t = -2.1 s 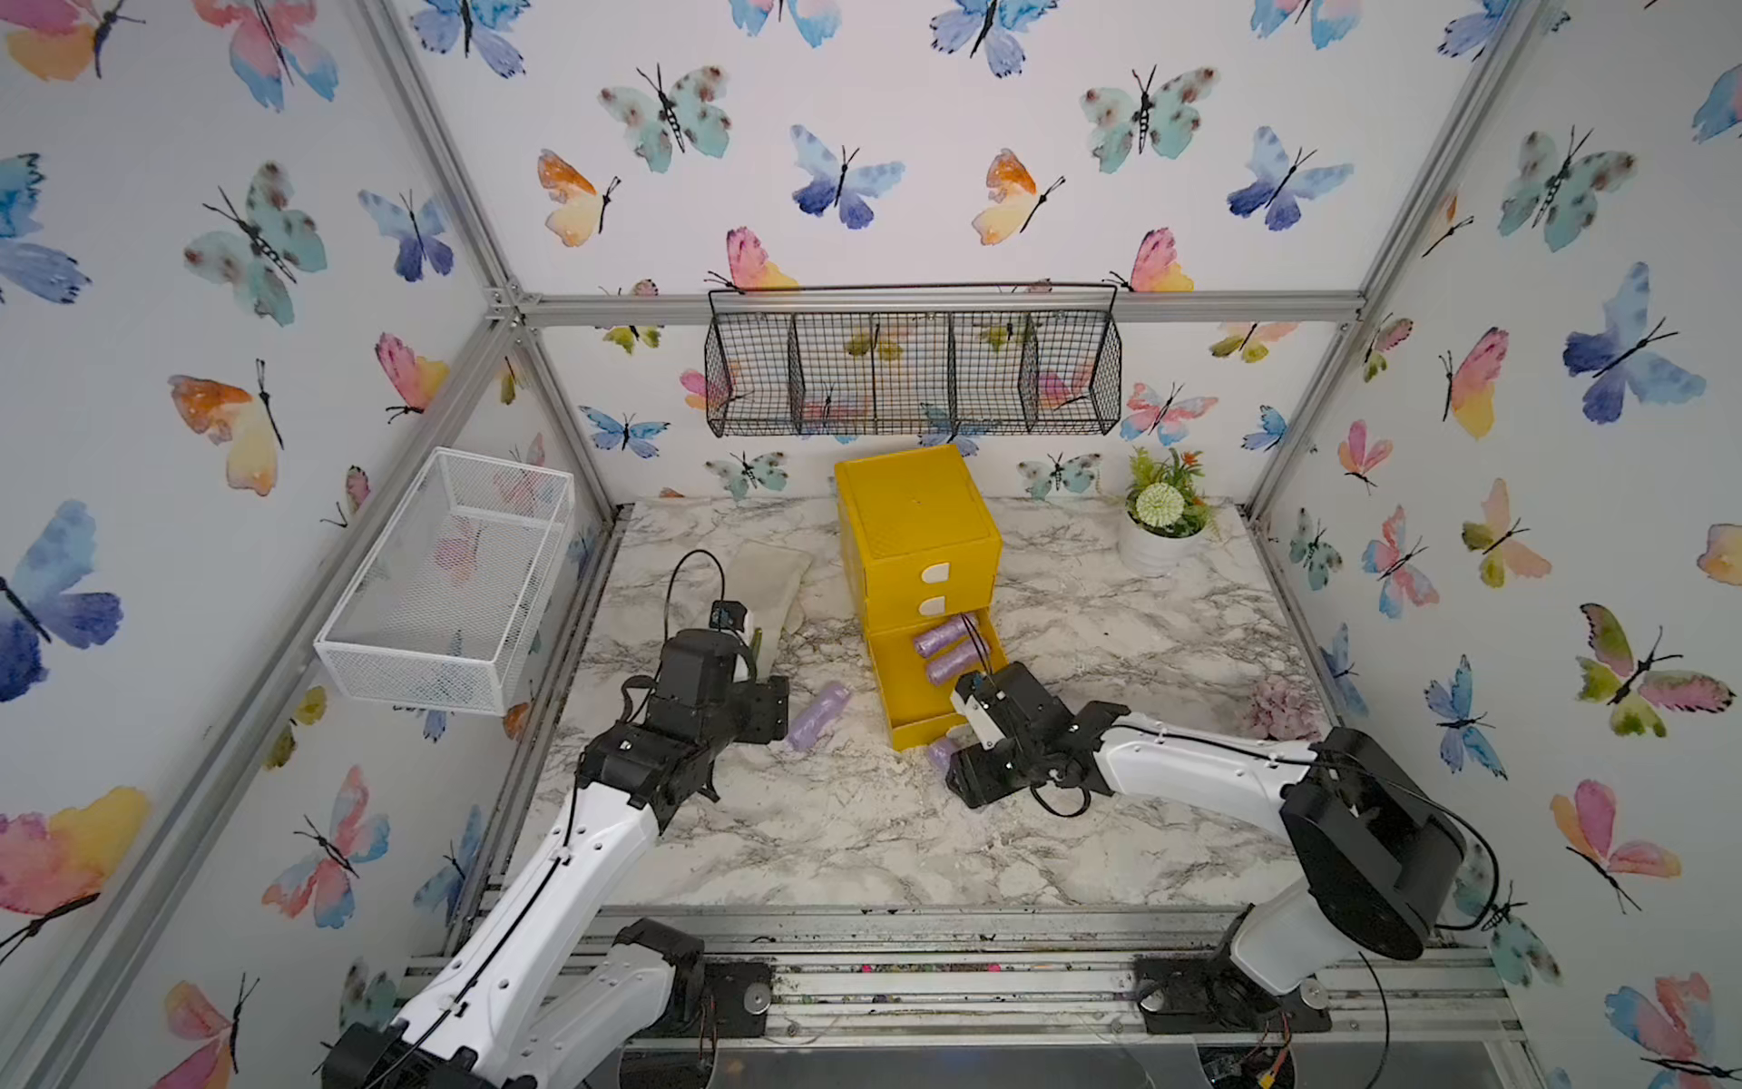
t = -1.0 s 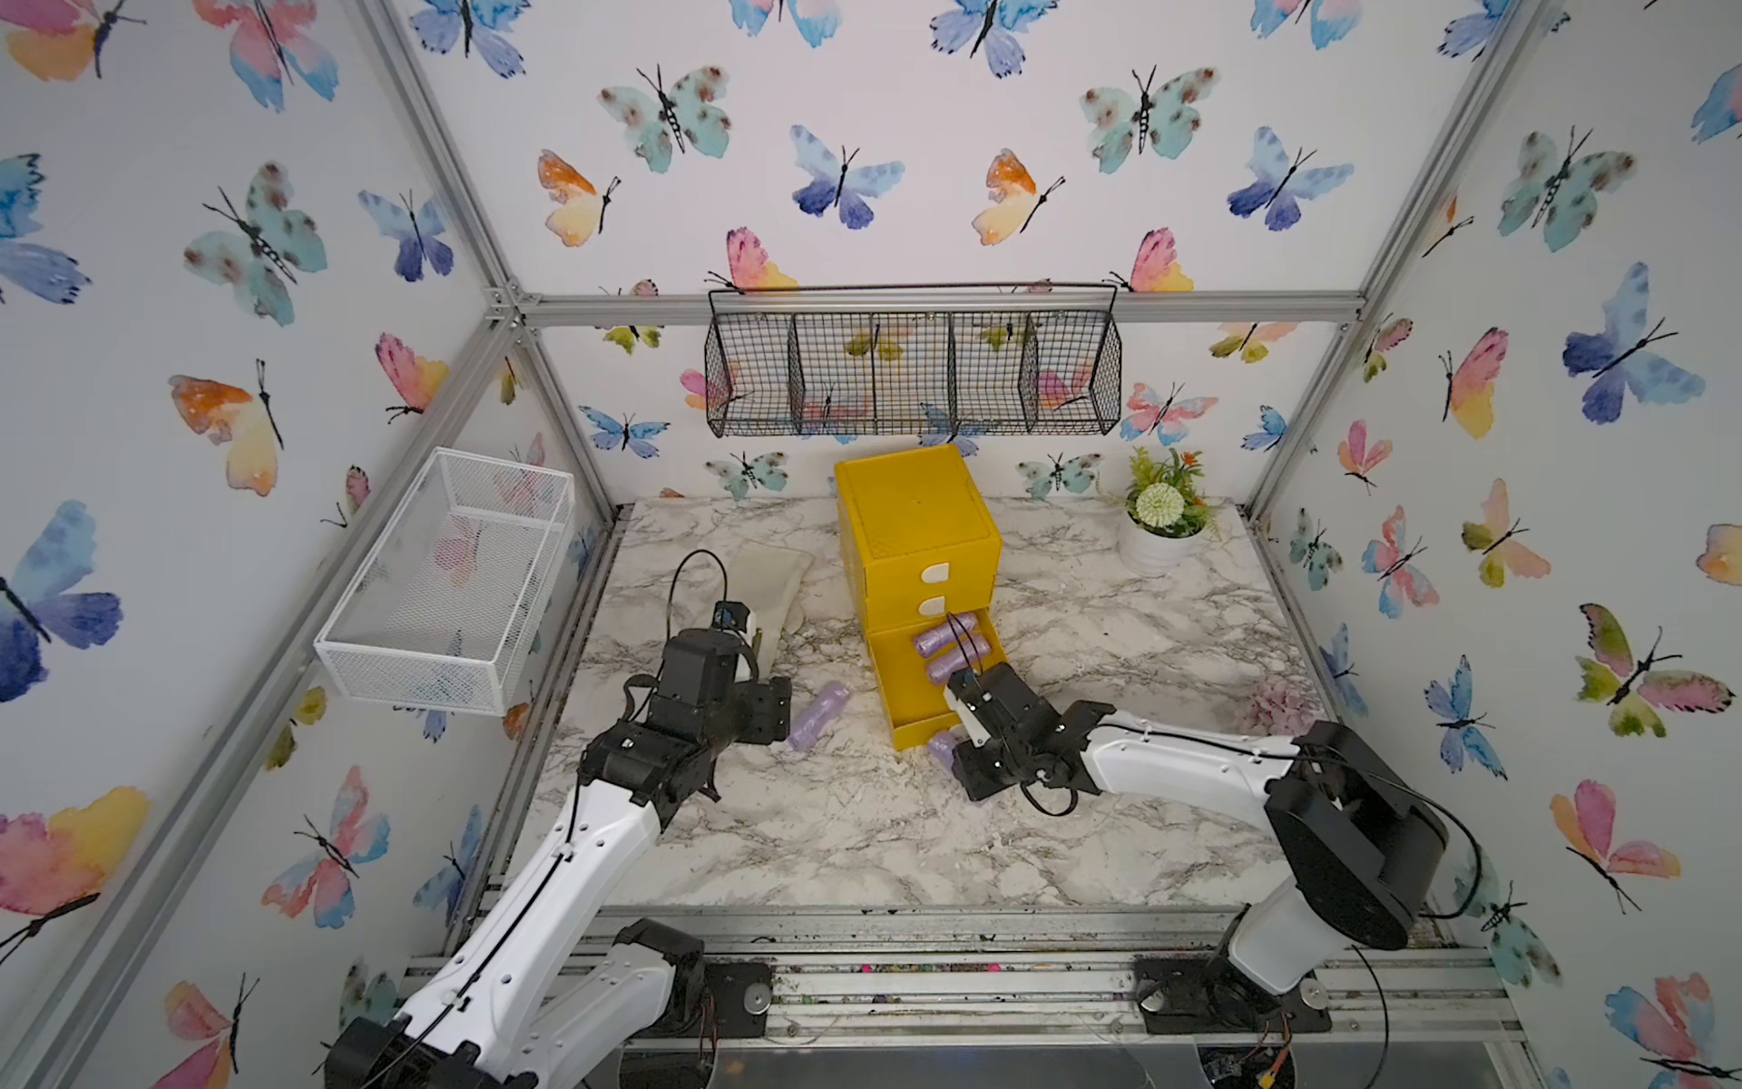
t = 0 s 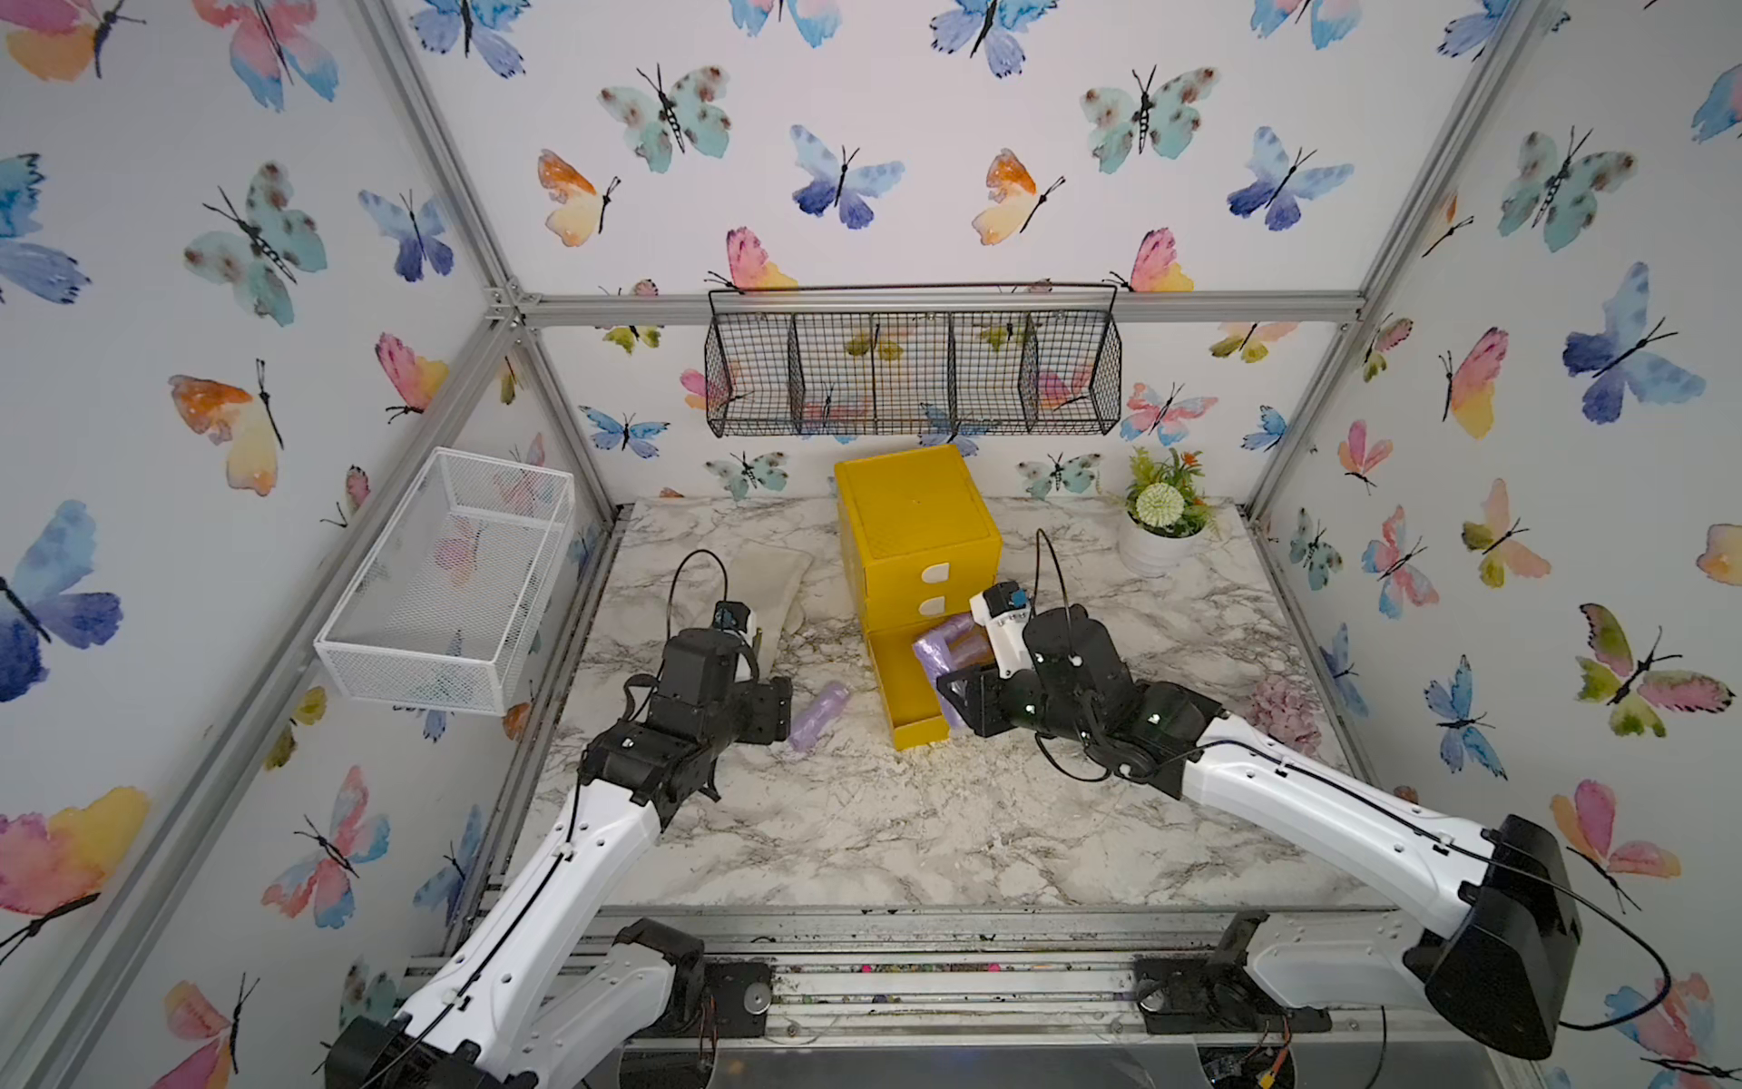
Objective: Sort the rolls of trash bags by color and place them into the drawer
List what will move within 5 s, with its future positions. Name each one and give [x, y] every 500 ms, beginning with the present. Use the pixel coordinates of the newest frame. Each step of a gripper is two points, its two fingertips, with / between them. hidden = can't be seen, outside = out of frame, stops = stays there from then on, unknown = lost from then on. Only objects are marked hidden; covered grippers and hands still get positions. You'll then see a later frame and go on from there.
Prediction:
purple trash bag roll: [945, 689] [969, 650] [978, 652] [966, 662] [964, 678] stops
right gripper: [939, 692]/[964, 675] [957, 662]/[984, 652] [965, 659]/[990, 659] [947, 653]/[974, 672] [950, 670]/[974, 689] [953, 675]/[974, 694] [953, 675]/[974, 694] [951, 672]/[978, 696] [960, 661]/[987, 689] [992, 648]/[1012, 681] [1055, 678]/[1065, 721]

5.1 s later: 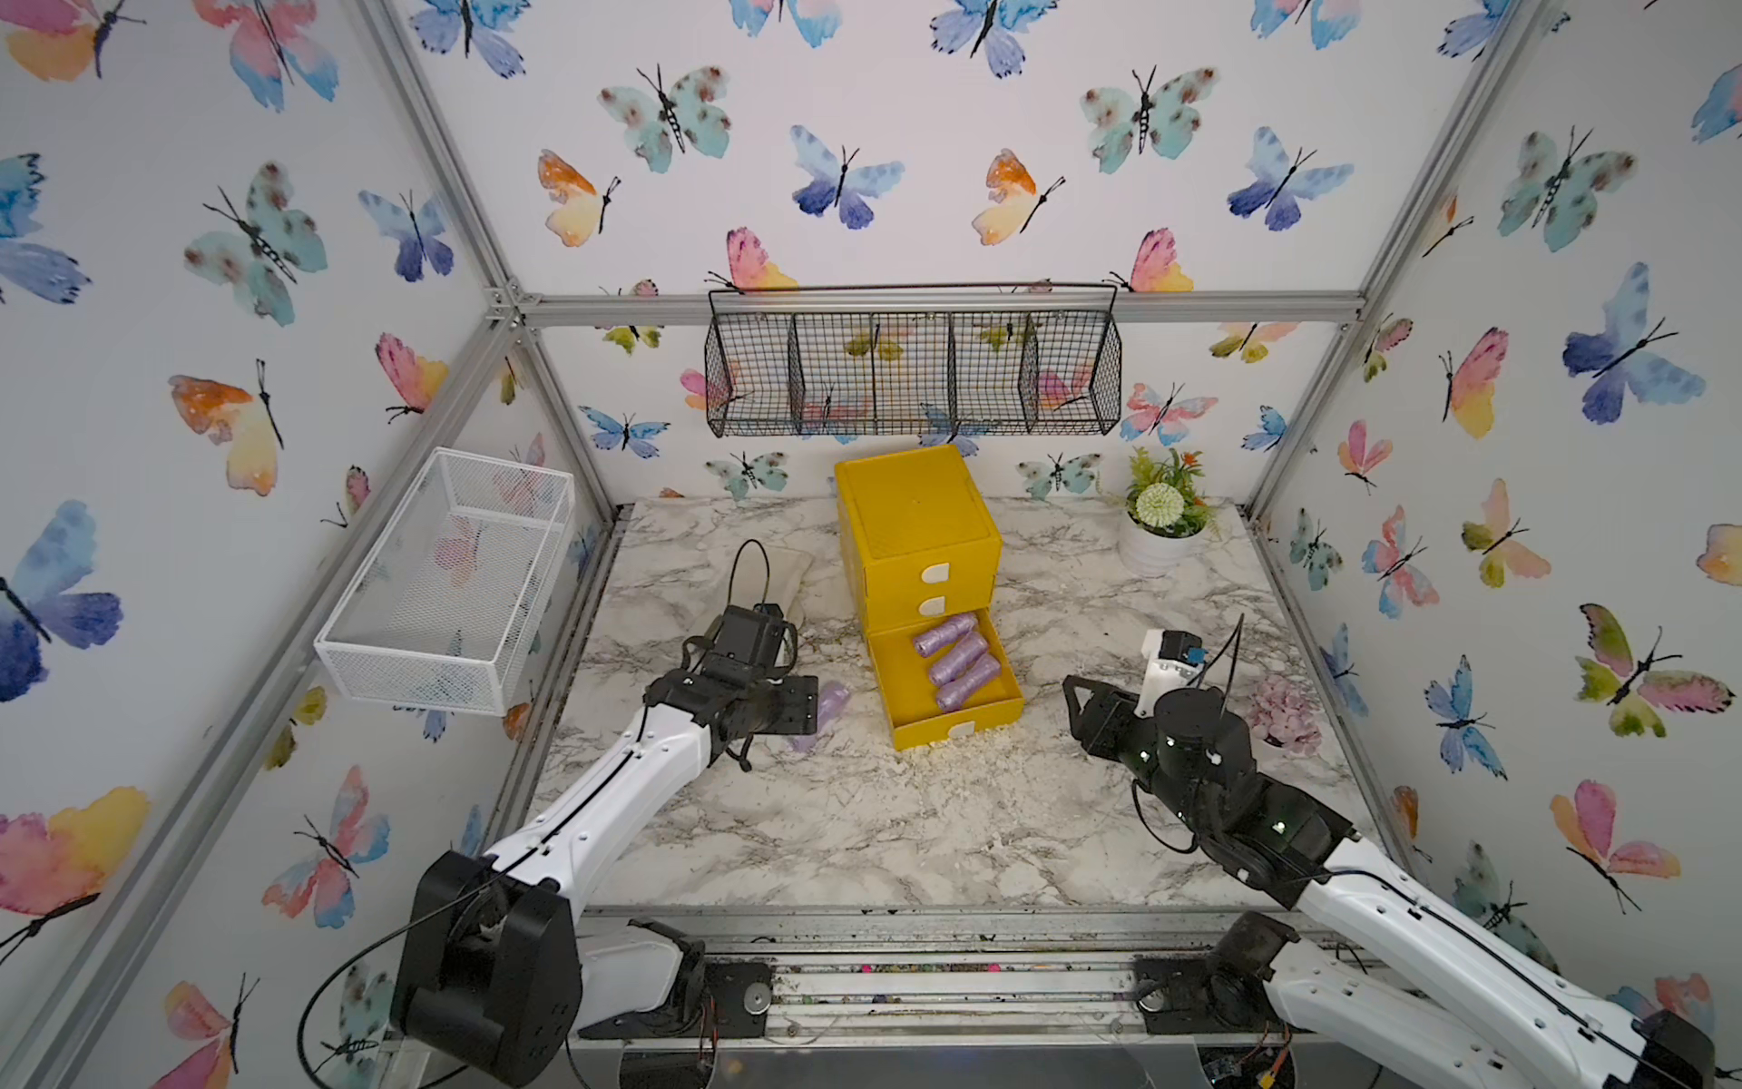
purple trash bag roll: [817, 716] [817, 716] [816, 716] [813, 717] [812, 720] [815, 721] [823, 719] [836, 711] [874, 687] [920, 672] [917, 686]
left gripper: [817, 681]/[814, 727] [841, 672]/[836, 716] [843, 689]/[837, 732] [840, 694]/[835, 735] [838, 693]/[832, 735] [837, 691]/[832, 733] [839, 692]/[841, 727] [841, 694]/[850, 724] [876, 670]/[884, 709] [916, 662]/[933, 685] [906, 678]/[931, 694]
right gripper: [1067, 683]/[1075, 730] [1094, 697]/[1100, 746] [1104, 702]/[1108, 752] [1100, 705]/[1106, 754] [1096, 704]/[1101, 754] [1095, 703]/[1100, 755] [1100, 706]/[1102, 757] [1095, 707]/[1098, 756] [1086, 705]/[1091, 754] [1101, 703]/[1105, 755] [1119, 708]/[1119, 760]

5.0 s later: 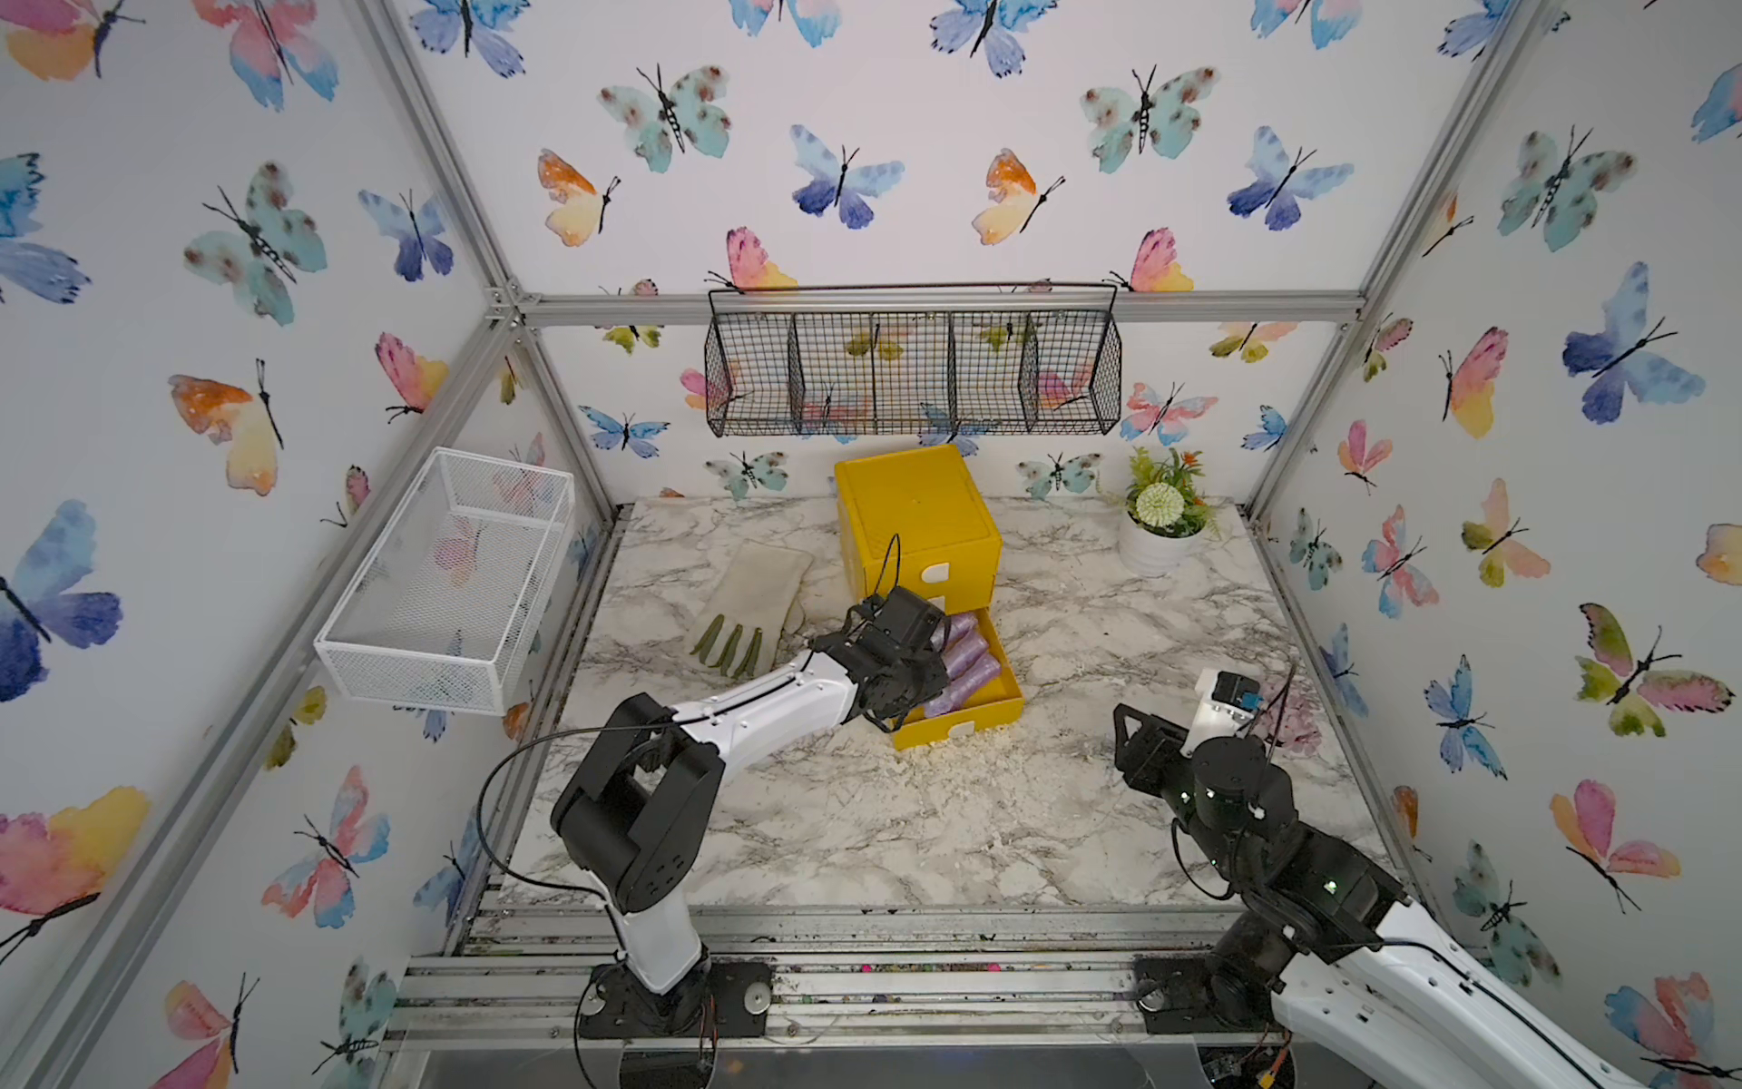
left gripper: [906, 678]/[931, 694] [902, 678]/[926, 691] [901, 678]/[925, 689] [898, 676]/[927, 687] [911, 651]/[940, 668] [897, 597]/[918, 618] [872, 539]/[885, 564] [846, 482]/[852, 509] stops
right gripper: [1119, 708]/[1119, 760] [1123, 710]/[1123, 762] [1124, 711]/[1124, 762] [1124, 711]/[1124, 762] [1124, 711]/[1124, 762] [1092, 720]/[1097, 766] [1052, 732]/[1063, 771] [1013, 743]/[1029, 776] [1006, 755]/[1022, 784] [999, 756]/[1012, 782] [985, 746]/[996, 770]

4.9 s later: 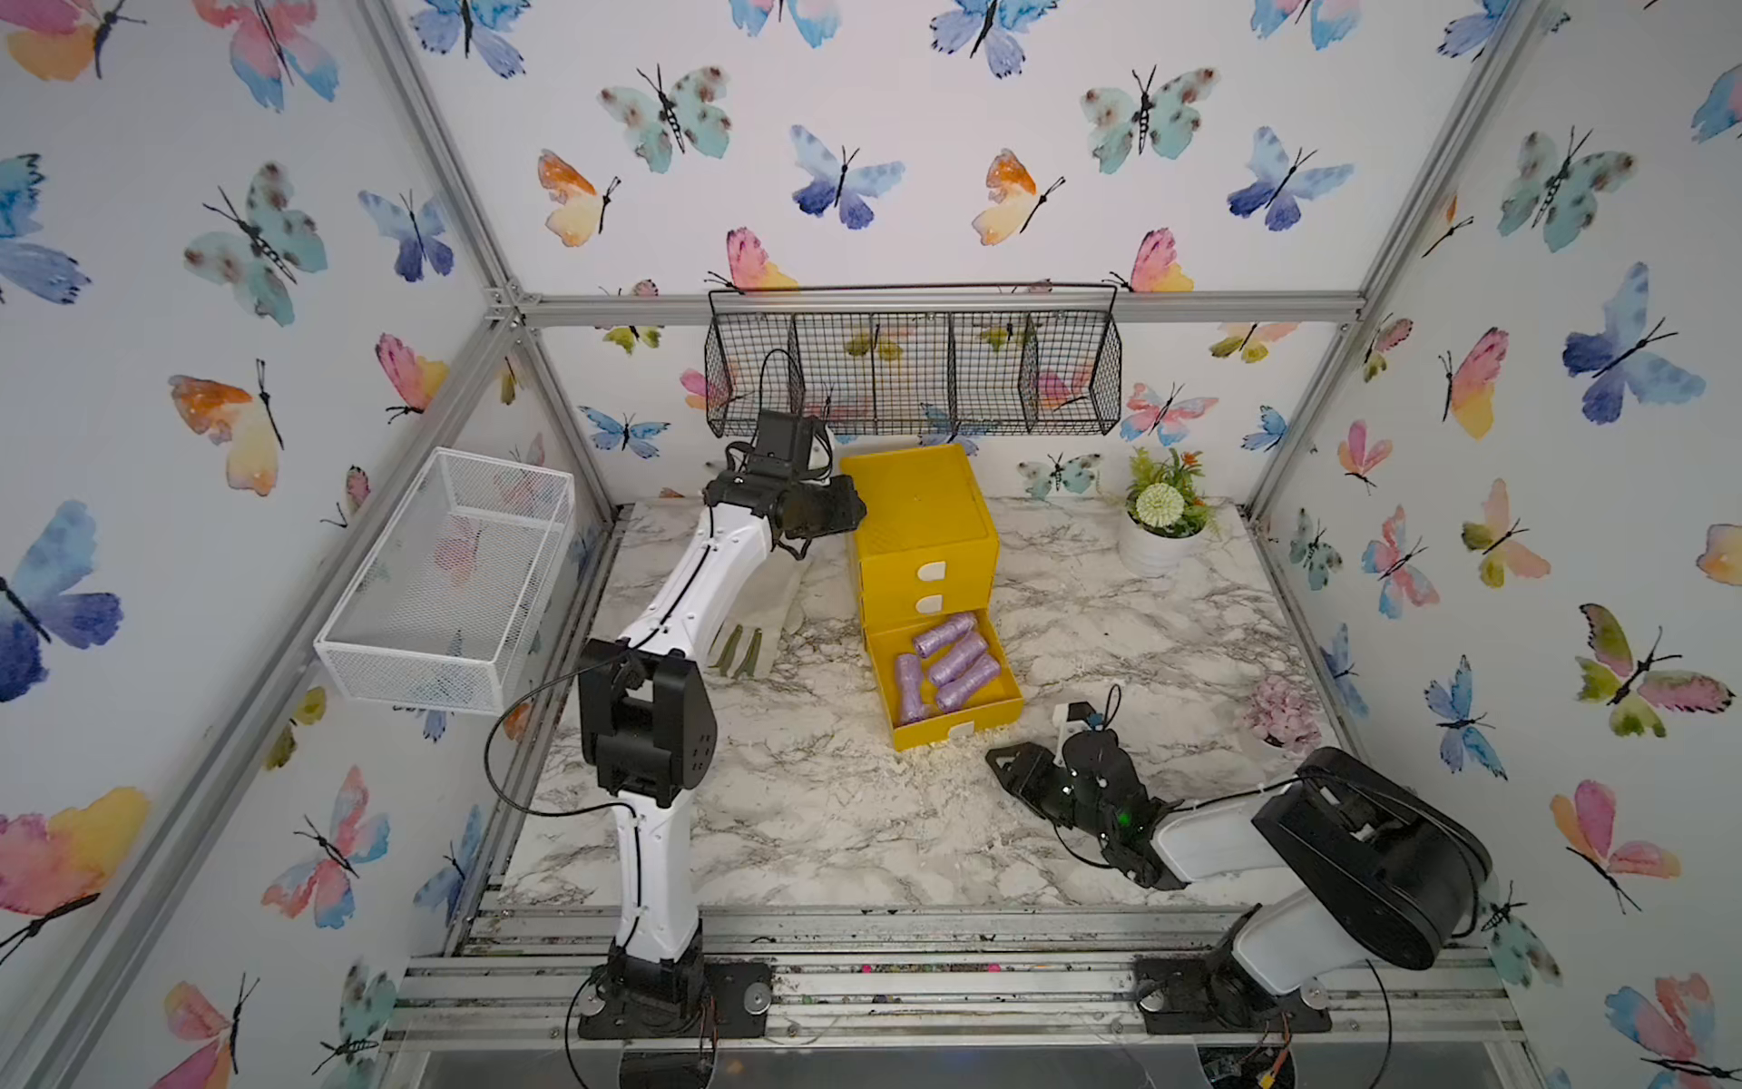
purple trash bag roll: [966, 683] [964, 681] [957, 659] [949, 633] hidden hidden hidden hidden hidden hidden hidden
purple trash bag roll: [909, 686] [907, 684] [900, 662] [893, 636] hidden hidden hidden hidden hidden hidden hidden
purple trash bag roll: [955, 659] [955, 657] [949, 641] [941, 623] hidden hidden hidden hidden hidden hidden hidden
yellow drawer: [942, 681] [940, 678] [933, 656] [923, 627] [917, 606] stops
left gripper: [857, 490]/[863, 517] [857, 490]/[863, 517] [857, 490]/[863, 517] [857, 490]/[863, 517] [857, 490]/[863, 517] [860, 491]/[865, 518] [855, 493]/[857, 524] [824, 541]/[826, 581] [776, 662]/[787, 705] [723, 677]/[747, 724] [695, 681]/[723, 733]
right gripper: [988, 751]/[999, 776] [974, 726]/[985, 749] [961, 695]/[970, 717] [947, 658]/[954, 683] [936, 636]/[943, 662] [934, 631]/[941, 657] [958, 629]/[964, 663] [1042, 627]/[1041, 674] [1184, 651]/[1159, 697] [1168, 660]/[1148, 705] [1156, 660]/[1139, 707]

